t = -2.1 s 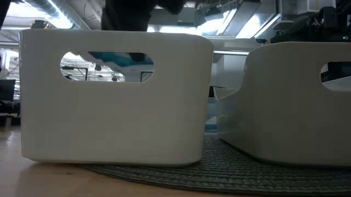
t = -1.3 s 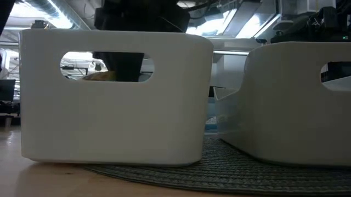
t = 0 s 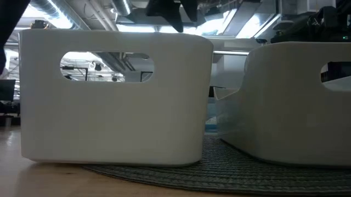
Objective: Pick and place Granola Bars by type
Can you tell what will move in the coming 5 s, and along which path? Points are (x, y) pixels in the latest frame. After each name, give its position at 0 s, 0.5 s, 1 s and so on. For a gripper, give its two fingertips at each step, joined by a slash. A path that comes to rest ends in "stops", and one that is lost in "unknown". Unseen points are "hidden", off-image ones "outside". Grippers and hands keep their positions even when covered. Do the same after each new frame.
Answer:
left gripper: (182, 33)/(194, 23) (166, 56)/(190, 53) (162, 82)/(185, 81) (163, 103)/(184, 102) (164, 118)/(181, 118) (164, 123)/(178, 123) (166, 123)/(175, 123) (168, 124)/(171, 124) (168, 120)/(171, 120) (168, 98)/(172, 98) (169, 64)/(173, 63)

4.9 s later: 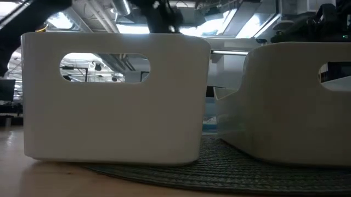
blue and red granola bar: hidden (185, 19) (195, 3) (204, 4) (210, 1) (211, 1) hidden hidden hidden hidden (288, 3)
left gripper: (169, 70)/(173, 70) (172, 21)/(175, 20) (182, 5)/(186, 3) (187, 9)/(191, 7) outside outside outside outside outside outside (166, 7)/(173, 1)
right gripper: (271, 40)/(276, 33) (267, 42)/(273, 28) (272, 21)/(278, 5) (254, 3)/(263, 0) (223, 0)/(233, 0) (217, 0)/(222, 0) (218, 0)/(220, 0) (225, 0)/(227, 0) (243, 2)/(245, 1) (259, 5)/(262, 4) (276, 9)/(280, 6)

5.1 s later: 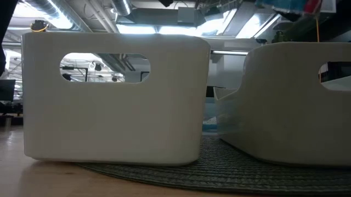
left gripper: (166, 7)/(173, 1) (166, 6)/(172, 1) (166, 5)/(171, 0) (166, 5)/(171, 0) (166, 5)/(171, 0) (166, 5)/(171, 0) (165, 7)/(171, 2) (165, 10)/(170, 5) stops
right gripper: (280, 10)/(283, 7) (275, 22)/(286, 19) (271, 34)/(289, 31) (269, 41)/(291, 38) outside outside outside outside outside outside outside

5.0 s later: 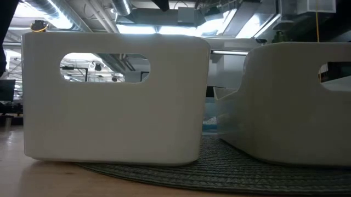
blue granola bar: hidden hidden hidden hidden hidden (198, 29) (201, 67) (204, 85) (207, 104) (208, 113) (208, 116)
left gripper: (164, 11)/(169, 8) (164, 11)/(169, 8) (163, 11)/(170, 7) (163, 9)/(169, 5) outside outside (95, 4)/(100, 2) (92, 9)/(98, 7) (89, 13)/(95, 11) stops
right gripper: outside outside (299, 0)/(302, 0) (270, 0)/(273, 0) (235, 7)/(237, 6) (207, 42)/(209, 39) (206, 77)/(208, 75) (204, 89)/(211, 88) (203, 102)/(214, 101) (214, 100)/(228, 100) (234, 89)/(249, 89)

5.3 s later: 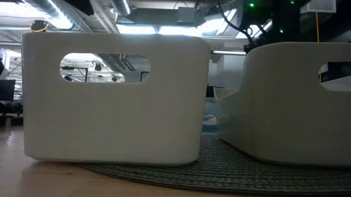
blue and red granola bar: hidden hidden hidden hidden hidden hidden (269, 49) (269, 16) hidden (278, 3) (283, 36)
right gripper: (246, 82)/(262, 82) (255, 103)/(272, 103) (261, 119)/(275, 119) (266, 122)/(271, 122) (265, 112)/(269, 112) (266, 90)/(270, 90) (273, 60)/(277, 60) (281, 25)/(285, 25) (267, 6)/(271, 5) (265, 9)/(270, 7) (273, 43)/(279, 41)

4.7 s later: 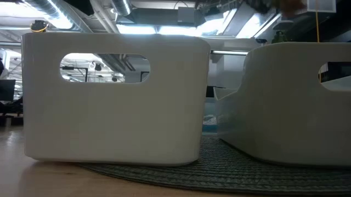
blue and red granola bar: (278, 3) (287, 58) hidden hidden hidden hidden hidden hidden hidden hidden hidden
right gripper: (266, 12)/(271, 9) (278, 64)/(284, 62) (265, 62)/(272, 60) (246, 46)/(253, 44) (227, 31)/(235, 28) (220, 42)/(227, 40) (216, 60)/(222, 59) (211, 90)/(219, 90) (208, 106)/(219, 106) (209, 111)/(221, 111) (214, 113)/(225, 113)

